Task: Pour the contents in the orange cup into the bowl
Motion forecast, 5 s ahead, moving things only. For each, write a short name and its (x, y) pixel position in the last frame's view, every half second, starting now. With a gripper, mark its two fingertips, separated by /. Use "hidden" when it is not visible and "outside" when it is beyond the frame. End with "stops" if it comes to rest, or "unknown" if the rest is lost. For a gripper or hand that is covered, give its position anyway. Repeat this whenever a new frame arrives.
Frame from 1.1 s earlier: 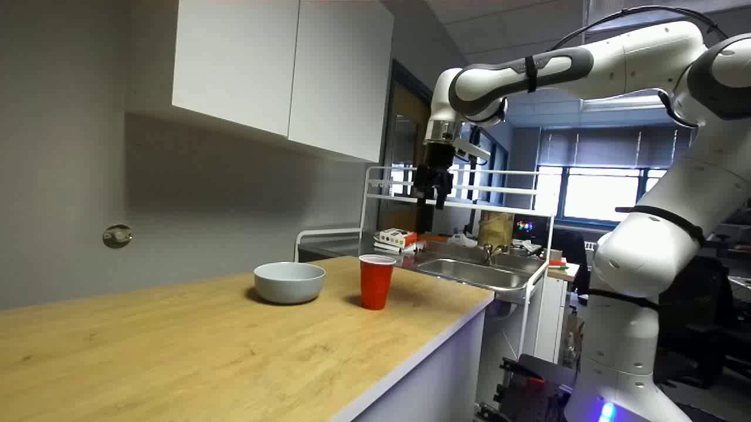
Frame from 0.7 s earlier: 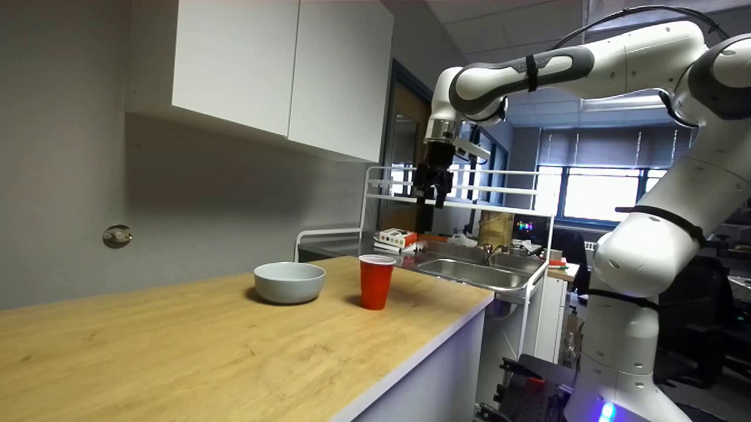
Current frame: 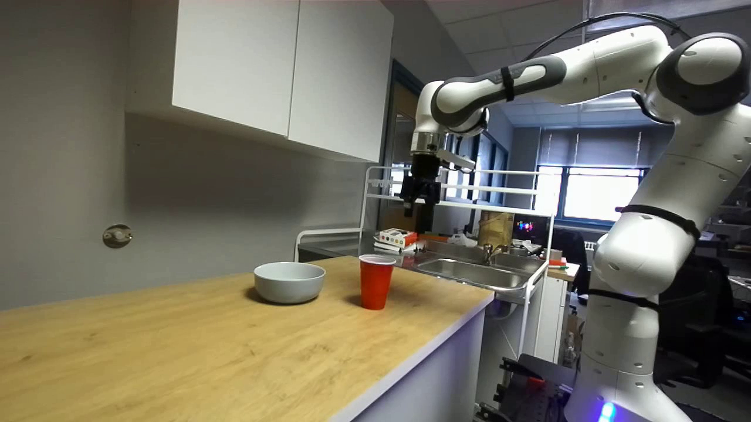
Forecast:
orange plastic cup: (375, 281) (375, 281) (375, 281) (377, 279) (373, 271) (360, 260) (345, 248) (341, 244) (341, 238) stops
gripper: (427, 217)/(409, 217) (404, 239)/(384, 241) (400, 259)/(380, 263) (394, 266)/(386, 268) (386, 257)/(385, 258) (374, 236)/(373, 236) (358, 228)/(357, 228) (351, 230)/(350, 230) (350, 221)/(349, 222) stops

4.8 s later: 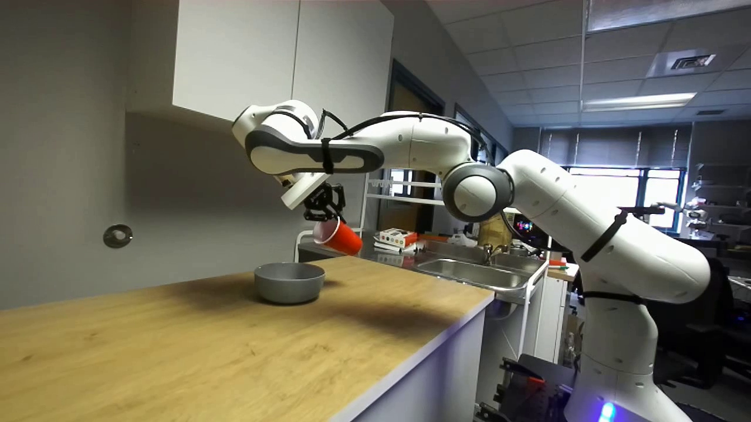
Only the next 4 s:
orange plastic cup: (337, 237) (338, 229) (324, 216) (313, 204) (313, 198) (317, 194) (322, 180) (325, 168) (325, 161)
gripper: (344, 221)/(343, 222) (345, 216)/(343, 217) (334, 201)/(333, 201) (319, 192)/(318, 193) (324, 192)/(323, 193) (327, 192)/(326, 193) (329, 174)/(328, 175) (328, 161)/(327, 162) (328, 155)/(327, 156)

